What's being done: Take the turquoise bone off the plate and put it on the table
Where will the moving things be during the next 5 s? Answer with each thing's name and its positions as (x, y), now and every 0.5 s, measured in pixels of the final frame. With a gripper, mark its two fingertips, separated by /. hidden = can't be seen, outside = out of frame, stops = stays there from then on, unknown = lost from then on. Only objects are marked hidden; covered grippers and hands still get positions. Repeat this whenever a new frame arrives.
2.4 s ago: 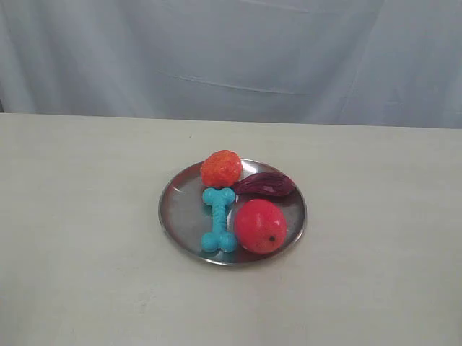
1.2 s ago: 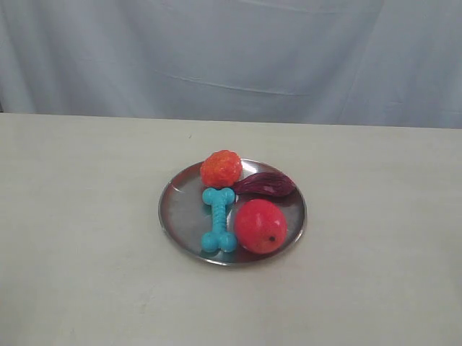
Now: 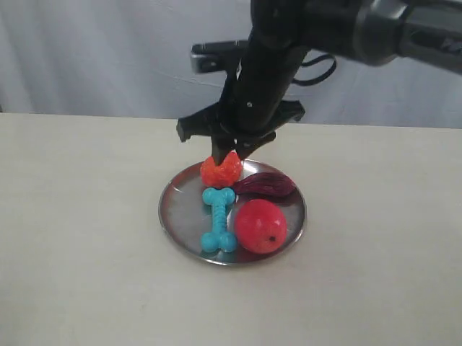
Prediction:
turquoise toy bone: (219, 220) (219, 220) (218, 220) (216, 221) (214, 192) (304, 134) (373, 107) (362, 205) (350, 226) (345, 226) (341, 225)
red apple: (261, 226) (261, 226) (265, 224) (275, 218) (278, 197) stops
robot's right gripper: (216, 154)/(238, 150) (207, 210)/(236, 202) (201, 213)/(229, 205) (205, 215)/(222, 210) (203, 185)/(220, 181) (268, 79)/(290, 72) (369, 109)/(392, 105) (352, 204)/(371, 202) (337, 218)/(354, 216) (336, 215)/(353, 214) (332, 212)/(358, 211)

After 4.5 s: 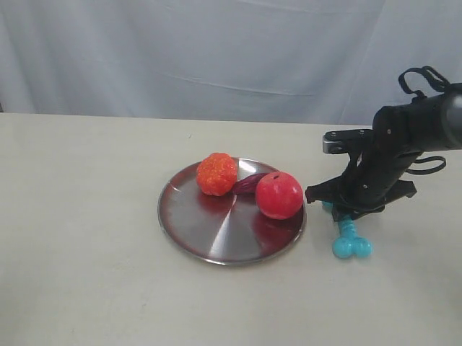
robot's right gripper: (336, 215)/(353, 214) (332, 212)/(358, 211) (379, 94)/(379, 94) outside outside outside outside outside outside outside outside

